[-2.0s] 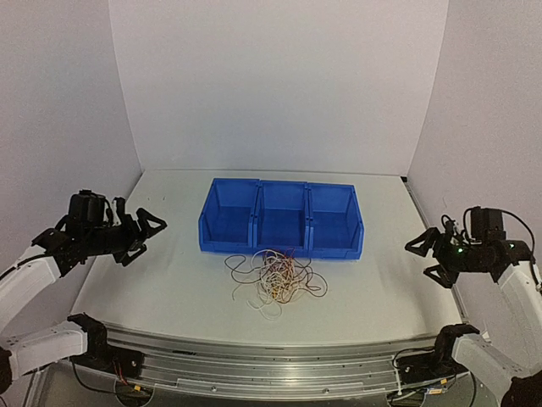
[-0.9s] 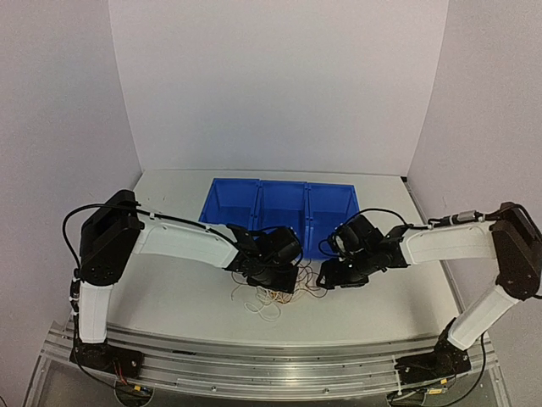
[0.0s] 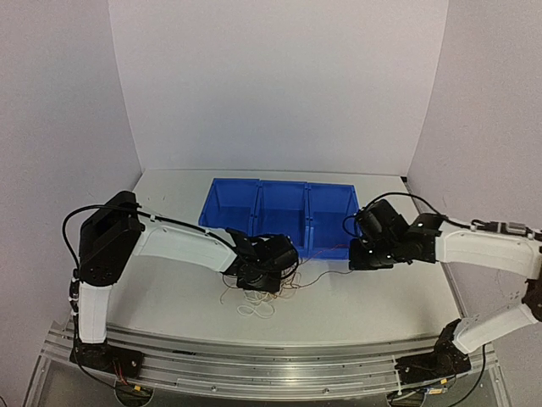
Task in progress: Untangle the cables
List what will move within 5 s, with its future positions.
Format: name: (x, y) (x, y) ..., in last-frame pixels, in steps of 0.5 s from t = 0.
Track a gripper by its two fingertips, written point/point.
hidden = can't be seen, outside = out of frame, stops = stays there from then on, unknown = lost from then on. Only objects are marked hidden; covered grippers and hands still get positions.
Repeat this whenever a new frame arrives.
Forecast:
tangled cable bundle: (261, 286) (234, 291) (218, 293) (186, 288) (158, 282) (161, 282) (170, 280) stops
red cable: (296, 270) (330, 255) (358, 241) (354, 216) (350, 217) (371, 248) (357, 239) (356, 224) (358, 218) (339, 198) (334, 173)
yellow cable: (269, 287) (249, 293) (237, 292) (200, 286) (174, 280) (186, 282) (193, 283) (195, 283) (195, 283) (195, 283) (198, 290)
red cable: (257, 276) (242, 280) (231, 282) (201, 276) (173, 269) stops
robot's left gripper: (256, 279)/(269, 280) (221, 285)/(232, 285) (215, 287)/(223, 287) (172, 285)/(174, 285) (134, 288)/(134, 288) (141, 285)/(141, 285) (176, 233)/(211, 231) (285, 263)/(306, 290) (311, 267)/(315, 272) (343, 164)/(343, 164) (342, 81)/(342, 81)
robot's right gripper: (355, 258)/(355, 258) (460, 216)/(460, 216) (534, 164)/(534, 164) (512, 131)/(512, 131) (510, 159)/(510, 159) (493, 180)/(493, 180) (444, 170)/(444, 170) (435, 138)/(435, 138) (434, 131)/(434, 131) (418, 188)/(418, 188) (385, 205)/(385, 205)

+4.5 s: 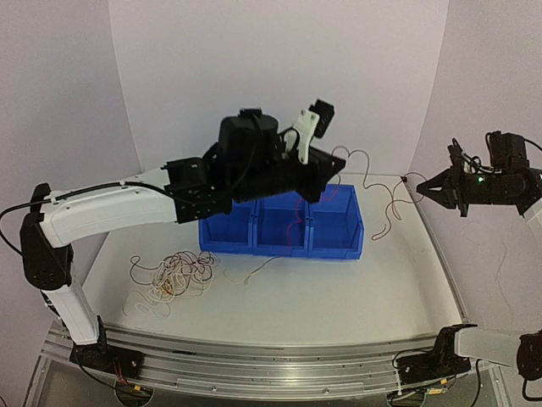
red cable: (339, 198) (334, 173) (353, 185) (345, 200) (339, 213) (336, 222) (333, 232) stops
robot's left gripper: (343, 164)/(343, 164) (342, 81)/(342, 81) (351, 143)/(351, 143) (340, 160)/(340, 160) (327, 196)/(328, 196) (318, 198)/(333, 202) (318, 203)/(344, 210) (331, 196)/(357, 213) (325, 174)/(351, 193) (262, 148)/(299, 158) (149, 263)/(186, 259)
robot's right gripper: (418, 188)/(418, 188) (385, 205)/(385, 205) (371, 184)/(371, 184) (361, 179)/(361, 179) (343, 196)/(344, 196) (336, 199)/(353, 203) (343, 198)/(363, 201) (355, 200)/(378, 203) (374, 194)/(400, 200) (361, 233)/(389, 236) (330, 273)/(358, 264)

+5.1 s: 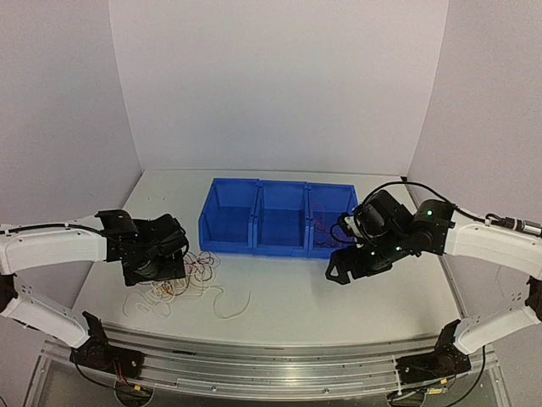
tangled cable bundle: (173, 279) (173, 279) (181, 281) (206, 258) (206, 258) (202, 261) (191, 265) (175, 268) (165, 273) (171, 277) (174, 277)
yellow cable: (199, 292) (199, 292) (203, 291) (217, 274) (217, 273) (215, 272) (249, 260) (314, 250) (379, 256) (385, 246) (379, 224)
red cable: (174, 270) (174, 270) (183, 270) (210, 252) (210, 253) (203, 257) (198, 263) (186, 266) (174, 273) (177, 276) (179, 276)
robot's left gripper: (139, 273)/(175, 268) (161, 274)/(189, 270) (186, 270)/(186, 270) (204, 239)/(204, 239) (204, 238)/(204, 238) (202, 239)/(202, 239) (179, 251)/(179, 251) (148, 254)/(149, 254) (143, 264)/(143, 264) (159, 269)/(176, 259) (156, 253)/(184, 239)
robot's right gripper: (329, 276)/(357, 267) (334, 274)/(362, 268) (322, 283)/(349, 275) (255, 305)/(277, 291) (235, 308)/(253, 295) (239, 296)/(242, 294) (324, 263)/(324, 263) (441, 239)/(441, 239) (467, 229)/(467, 229) (426, 215)/(426, 215) (414, 158)/(414, 158)

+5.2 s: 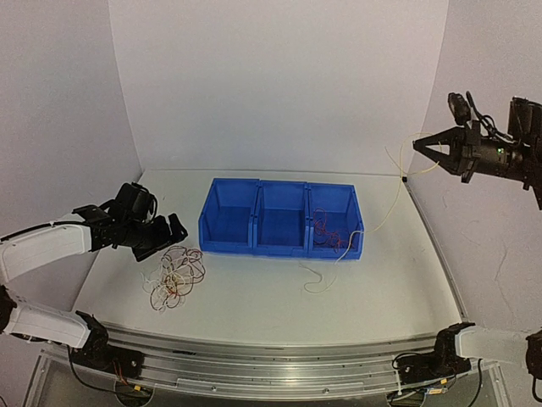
yellow cable: (379, 217) (346, 205) (320, 166) (297, 165) (297, 153) (294, 153) (283, 168) (276, 193) (278, 202) (277, 213) (277, 217)
robot's left gripper: (155, 248)/(184, 234) (156, 244)/(185, 232) (157, 243)/(186, 231) (158, 243)/(187, 232) (159, 244)/(188, 233) (160, 247)/(189, 237) (161, 250)/(190, 240) (160, 257)/(189, 247) (160, 258)/(189, 249) stops
robot's right gripper: (418, 143)/(418, 143) (364, 103)/(364, 103) (336, 73)/(336, 73) (309, 61)/(309, 61) (310, 50)/(310, 50) (306, 62)/(306, 62) (286, 98)/(286, 98) (283, 148)/(283, 148) (298, 163)/(298, 163) (288, 189)/(288, 189) (294, 200)/(294, 200)

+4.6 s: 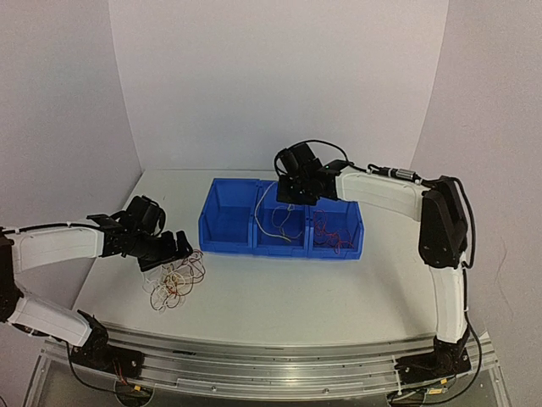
tangled cable bundle: (174, 277) (174, 277) (174, 277) (174, 277) (174, 277) (174, 277) (174, 277) (178, 277) (201, 275) (220, 275) (221, 278)
yellow cable: (277, 215) (278, 218) (278, 220) (279, 222) (279, 221) (284, 224) (286, 225) (286, 225) (286, 225) hidden hidden
red cable: (179, 276) (179, 276) (179, 276) (179, 276) (179, 276) (179, 276) (179, 276) (182, 276) (205, 276) (225, 277) (228, 279)
robot's left gripper: (160, 260)/(189, 251) (160, 262)/(189, 252) (160, 263)/(189, 254) (159, 264)/(189, 254) (160, 265)/(189, 255) (160, 265)/(189, 256) (160, 266)/(188, 257) (165, 278)/(186, 273) (202, 271)/(202, 271) (223, 262)/(223, 262) (222, 265)/(222, 265)
robot's right gripper: (288, 193)/(288, 193) (293, 198)/(293, 198) (293, 207)/(293, 207) (289, 208)/(295, 208) (281, 202)/(293, 201) (275, 190)/(295, 189) (276, 201)/(306, 195) (294, 253)/(323, 244) (274, 272)/(297, 259) (255, 276)/(272, 257) (256, 266)/(271, 252)

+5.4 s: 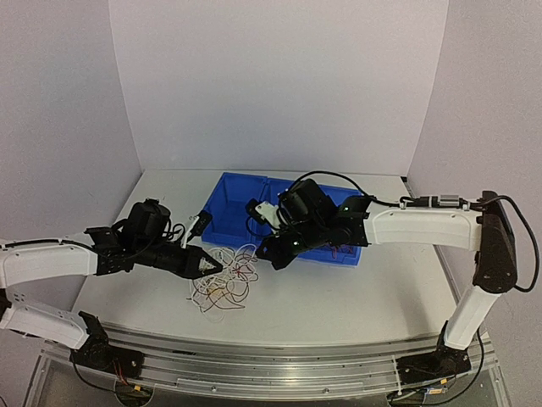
tangled cable bundle: (220, 279) (201, 272) (195, 264) (195, 272) (235, 276) (322, 284) (322, 284) (318, 284) (271, 273) (252, 241) (261, 219)
red cable: (229, 280) (243, 260) (281, 243) (301, 241) (327, 234) (388, 248) (389, 248) (388, 247) (345, 264) (311, 272) (307, 268)
robot's left gripper: (220, 268)/(220, 268) (181, 267)/(181, 267) (182, 247)/(182, 247) (144, 266)/(170, 257) (138, 267)/(167, 257) (208, 237)/(236, 242) (311, 268)/(336, 294) (301, 278)/(322, 292) (230, 272)/(230, 272) (238, 221)/(239, 221) (242, 204)/(242, 204)
robot's right gripper: (258, 255)/(258, 255) (346, 225)/(346, 225) (432, 217)/(432, 217) (450, 205)/(450, 205) (520, 131)/(520, 131) (457, 123)/(457, 123) (448, 125)/(448, 125) (448, 133)/(448, 133) (452, 176)/(452, 176) (402, 227)/(421, 235) (292, 300)/(301, 278)

